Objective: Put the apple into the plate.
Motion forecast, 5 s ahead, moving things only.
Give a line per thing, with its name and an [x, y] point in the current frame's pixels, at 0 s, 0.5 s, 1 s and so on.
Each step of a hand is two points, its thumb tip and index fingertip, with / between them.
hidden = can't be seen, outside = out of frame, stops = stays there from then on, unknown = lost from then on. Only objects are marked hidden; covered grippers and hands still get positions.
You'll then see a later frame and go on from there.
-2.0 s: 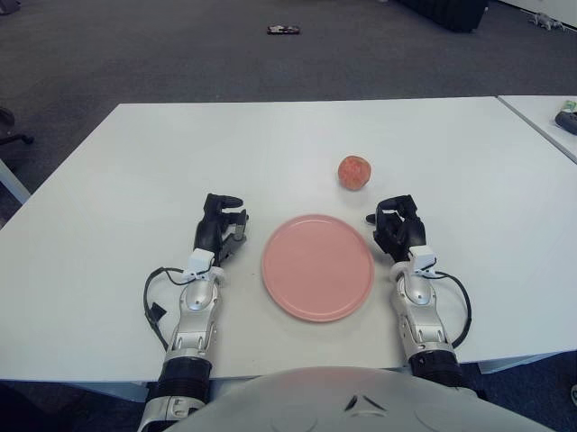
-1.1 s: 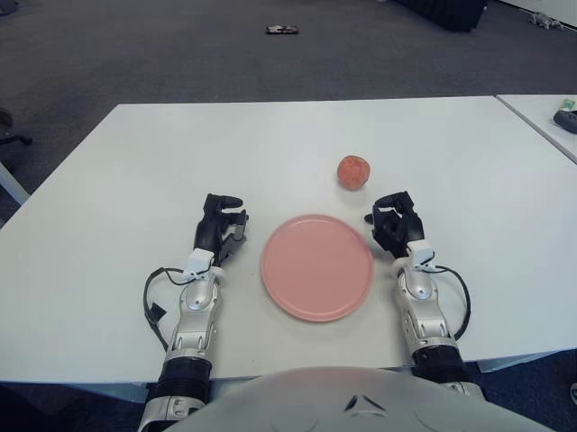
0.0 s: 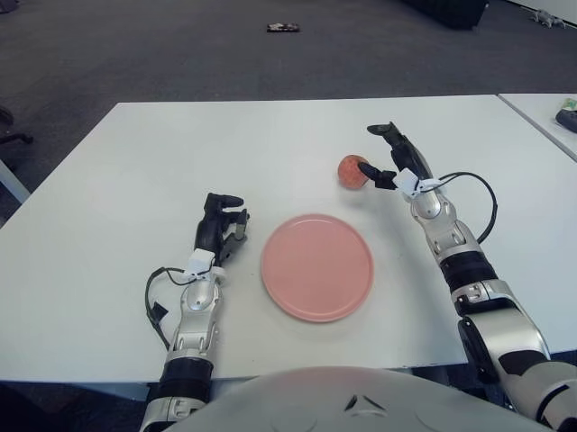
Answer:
left robot hand: [245, 211]/[243, 202] [245, 211]/[242, 202] [244, 211]/[241, 202] [243, 211]/[241, 202] [243, 211]/[240, 202] [242, 213]/[239, 204] [241, 215]/[238, 207] [239, 217]/[237, 209] [237, 220]/[235, 212] stops
right robot hand: [359, 165]/[368, 129] [353, 167]/[360, 125] [348, 169]/[352, 121] [343, 174]/[345, 123] [341, 184]/[341, 133] [340, 192]/[340, 141] [338, 196]/[340, 146] [337, 195]/[340, 150] [337, 192]/[341, 158] [337, 191]/[344, 169] [336, 190]/[344, 171]

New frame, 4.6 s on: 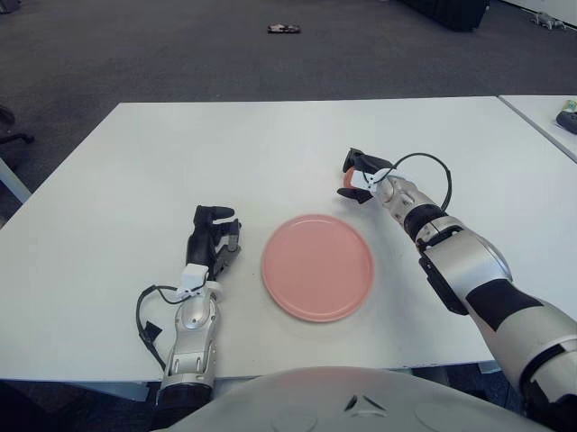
red apple: [360, 179] [359, 179] [357, 179] [355, 178] [345, 173] [336, 167] [329, 169] [330, 193] [331, 219] [334, 242] [334, 250]
right robot hand: [337, 191]/[344, 171] [336, 190]/[343, 170] [335, 190]/[342, 170] [333, 190]/[340, 169] [323, 186]/[328, 165] [318, 178]/[320, 156] [315, 182]/[310, 157] [322, 211]/[308, 183] [330, 242]/[307, 214] [338, 268]/[308, 241] [341, 279]/[308, 252]

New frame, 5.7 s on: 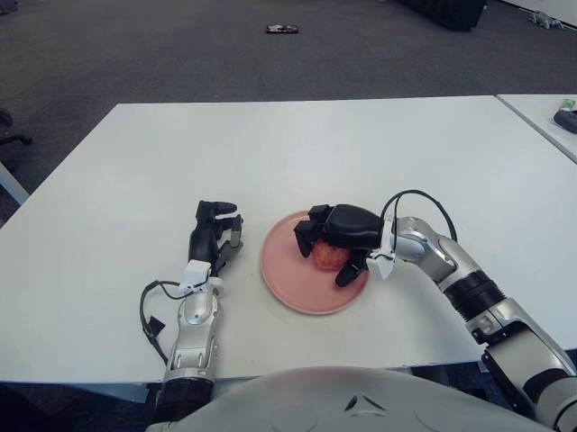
right robot hand: [338, 283]/[306, 256] [329, 282]/[292, 246] [325, 274]/[274, 226] [324, 258]/[274, 193] [332, 207]/[318, 131] [357, 175]/[352, 130] [372, 175]/[371, 157] [375, 181]/[376, 174] [371, 192]/[372, 187] [370, 203]/[371, 198] [370, 207]/[371, 203]

